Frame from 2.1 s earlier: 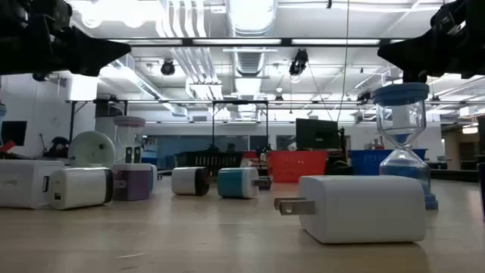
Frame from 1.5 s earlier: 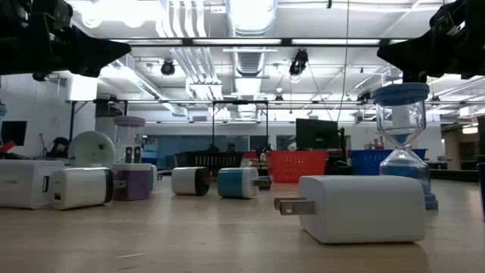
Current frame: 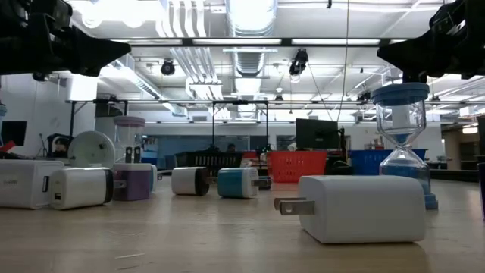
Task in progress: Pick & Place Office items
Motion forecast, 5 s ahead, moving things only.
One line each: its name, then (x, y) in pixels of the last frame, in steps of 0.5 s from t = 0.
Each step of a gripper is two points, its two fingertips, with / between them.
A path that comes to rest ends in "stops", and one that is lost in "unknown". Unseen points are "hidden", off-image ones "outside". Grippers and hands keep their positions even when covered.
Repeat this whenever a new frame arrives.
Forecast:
robot's right gripper: (378, 51)/(377, 53) (378, 51)/(377, 53) (378, 51)/(377, 53) (379, 49)/(377, 50) (379, 12)/(378, 14) outside/(352, 1) outside outside/(346, 5) (394, 34)/(360, 65) (403, 61)/(373, 85) (416, 104)/(384, 115)

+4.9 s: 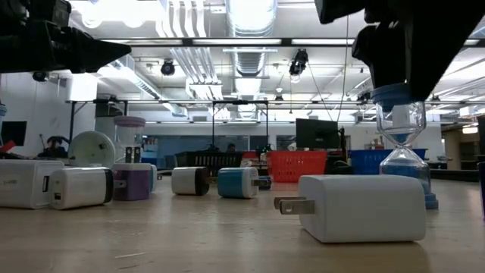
blue hourglass: (402, 146) (402, 146) (402, 146) (402, 146) (379, 77) (355, 17) (347, 2) (354, 5) (360, 23) (366, 40) (365, 45)
robot's right gripper: (414, 100)/(384, 112) (411, 104)/(379, 116) (405, 107)/(381, 115) (401, 107)/(384, 114) (380, 32)/(363, 54) outside/(350, 4) outside outside (381, 5)/(371, 24) (386, 20)/(375, 38) (387, 32)/(377, 47)

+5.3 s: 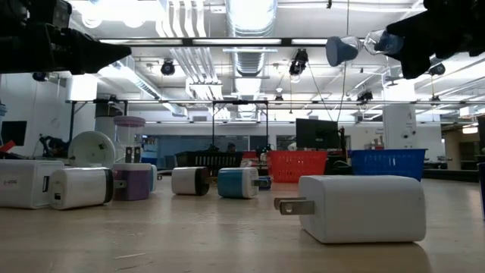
blue hourglass: (365, 46) (364, 42) (363, 39) (363, 27) (370, 22) (383, 44) (379, 77) (373, 117) (373, 134) (373, 146) (374, 153)
robot's right gripper: (385, 33)/(375, 47) (386, 38)/(374, 51) (386, 51)/(375, 63) (381, 6)/(372, 22) (379, 2)/(375, 15) (388, 25)/(388, 33) (377, 62)/(377, 67) (368, 98)/(368, 102) (371, 128)/(372, 131) (370, 137)/(371, 140) (370, 143)/(371, 146)

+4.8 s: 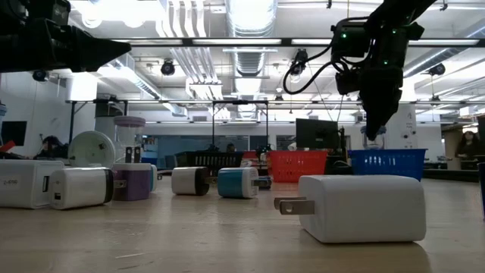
robot's right gripper: (370, 138)/(371, 142) (366, 141)/(367, 145) (368, 139)/(369, 144) (363, 110)/(365, 118) (358, 64)/(359, 70) (365, 40)/(365, 40) (363, 20)/(363, 20) (357, 51)/(357, 51) (366, 40)/(366, 40) (379, 27)/(379, 27) (380, 30)/(380, 30)

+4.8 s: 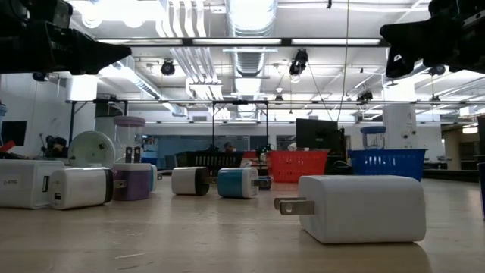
robot's left gripper: (129, 53)/(129, 53) (129, 52)/(129, 52) (129, 50)/(129, 50) (129, 45)/(128, 45) (128, 42)/(128, 41) (123, 20)/(122, 20) (129, 4)/(129, 4) outside (183, 31)/(182, 26) (213, 43)/(212, 32) (251, 90)/(250, 85)
robot's right gripper: (380, 30)/(380, 30) (380, 30)/(380, 30) (380, 31)/(380, 31) (380, 35)/(380, 35) (380, 34)/(380, 34) (383, 21)/(383, 21) stops

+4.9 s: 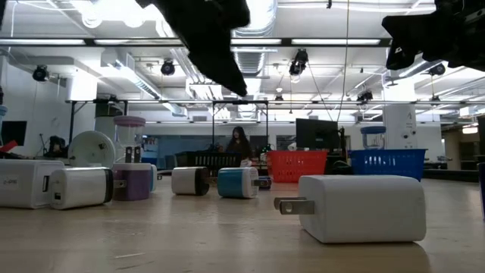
small dark blue stapler: (249, 183) (249, 183) (249, 183) (249, 183) (249, 183) (249, 183) (249, 182) (238, 103) (199, 30) (153, 5) (138, 26)
robot's left gripper: (244, 79)/(243, 73) (260, 130)/(259, 130) (263, 151)/(261, 153) (265, 144)/(264, 145) (254, 152)/(249, 154) (249, 161)/(244, 163) (250, 162)/(245, 164) (247, 82)/(243, 80) (188, 2)/outside (146, 4)/outside (136, 27)/(132, 19)

